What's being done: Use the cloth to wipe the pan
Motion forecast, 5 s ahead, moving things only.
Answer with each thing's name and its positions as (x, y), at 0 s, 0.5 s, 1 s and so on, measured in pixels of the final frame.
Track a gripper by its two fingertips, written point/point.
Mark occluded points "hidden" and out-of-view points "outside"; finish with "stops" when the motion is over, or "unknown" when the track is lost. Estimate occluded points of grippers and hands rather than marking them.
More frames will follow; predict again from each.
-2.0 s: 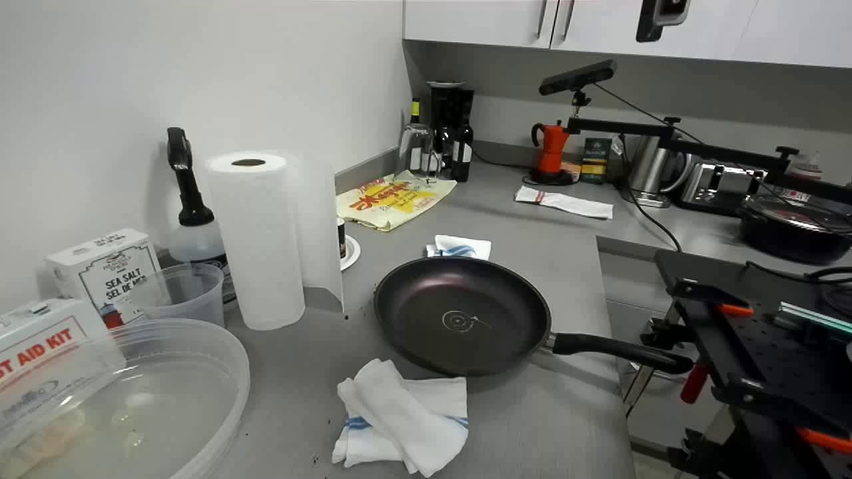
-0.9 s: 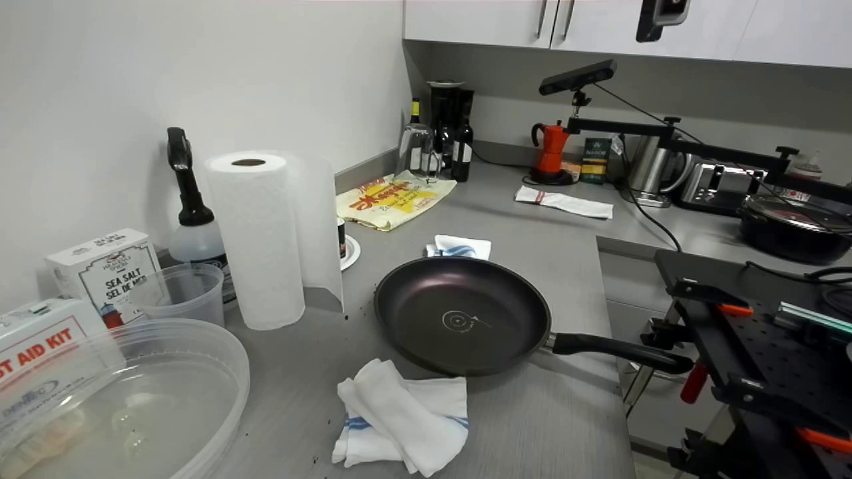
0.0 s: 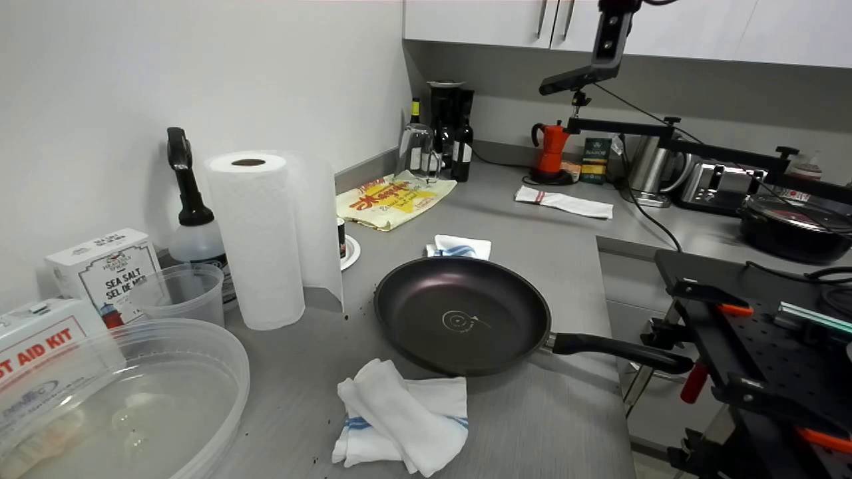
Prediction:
gripper: (600, 80)/(597, 72) (539, 183)/(519, 192) (489, 274)/(472, 307) (426, 325)/(402, 368) (401, 339)/(376, 381) (396, 348)/(366, 390) (407, 346)/(375, 387) (425, 346)/(394, 388) (456, 381)/(429, 431) (436, 407)/(406, 465) (414, 405)/(384, 460)

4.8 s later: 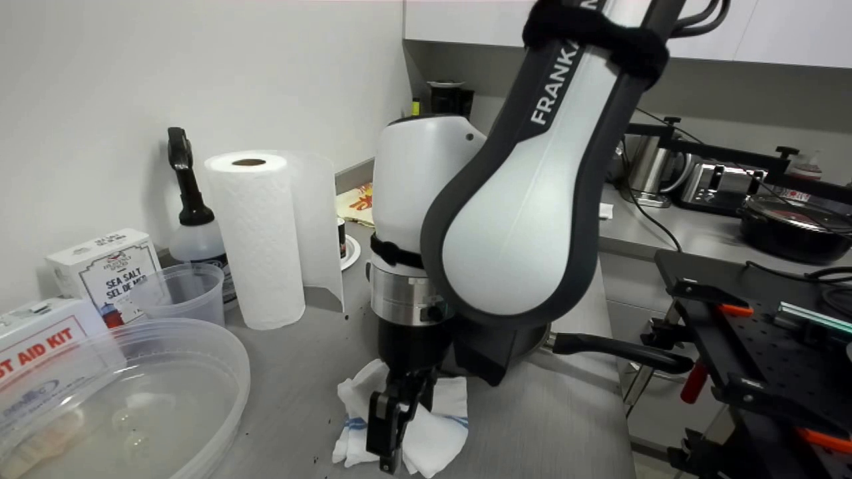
white cloth with blue stripe: (402, 418) (402, 418) (404, 418) (406, 419) (405, 421) (404, 422) (402, 422) (384, 402) (374, 336) (391, 269) (418, 250)
gripper: (422, 411)/(392, 468) (407, 390)/(378, 441) (419, 379)/(394, 427) (421, 391)/(395, 441) (418, 411)/(394, 459) (415, 427)/(406, 444) (414, 429)/(410, 439) (396, 410)/(391, 419) (384, 346)/(378, 354) (404, 263)/(398, 267) (435, 251)/(429, 253)

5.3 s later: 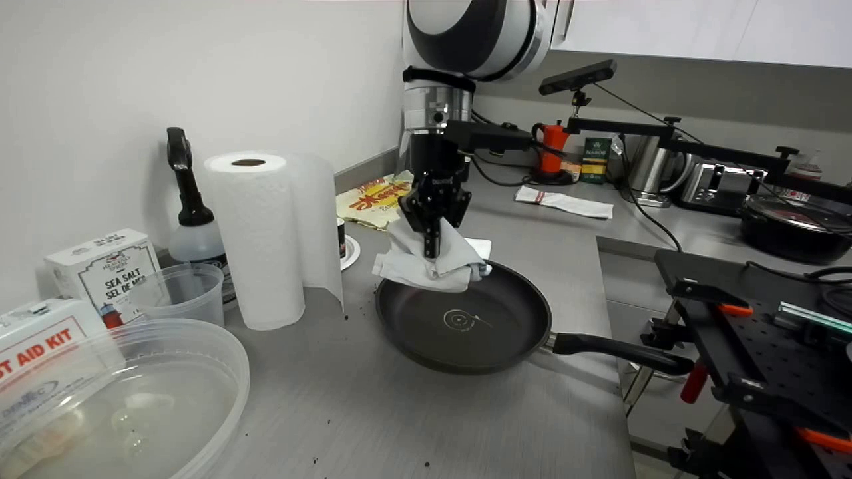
white cloth with blue stripe: (430, 257) (438, 287) (447, 309) (451, 322) (454, 328) (458, 331) (461, 335) (463, 333) (461, 322) (457, 305) (453, 288)
gripper: (441, 258)/(434, 261) (447, 288)/(440, 290) (458, 308)/(452, 310) (460, 321)/(453, 324) (458, 332)/(452, 335) (464, 338)/(458, 341) (469, 338)/(463, 341) (470, 341)/(464, 345) (465, 334)/(459, 338) (461, 307)/(456, 311) (461, 290)/(456, 294)

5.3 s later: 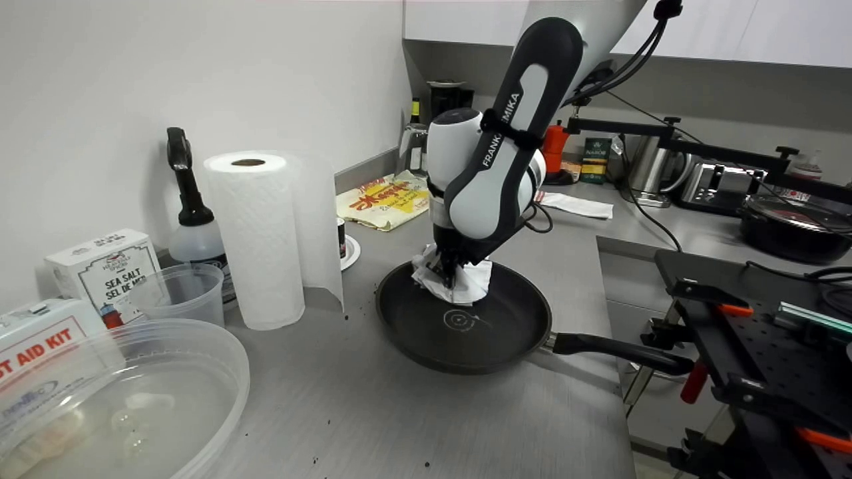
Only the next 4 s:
white cloth with blue stripe: (451, 277) (437, 278) (422, 279) (424, 313) (457, 412) (437, 464) (400, 457) (398, 436) (405, 431)
gripper: (455, 283)/(451, 287) (439, 261)/(435, 265) (433, 256)/(427, 260) (435, 310)/(428, 316) (487, 424)/(482, 436) outside (411, 454)/(405, 466) (410, 428)/(404, 438) (421, 416)/(407, 438)

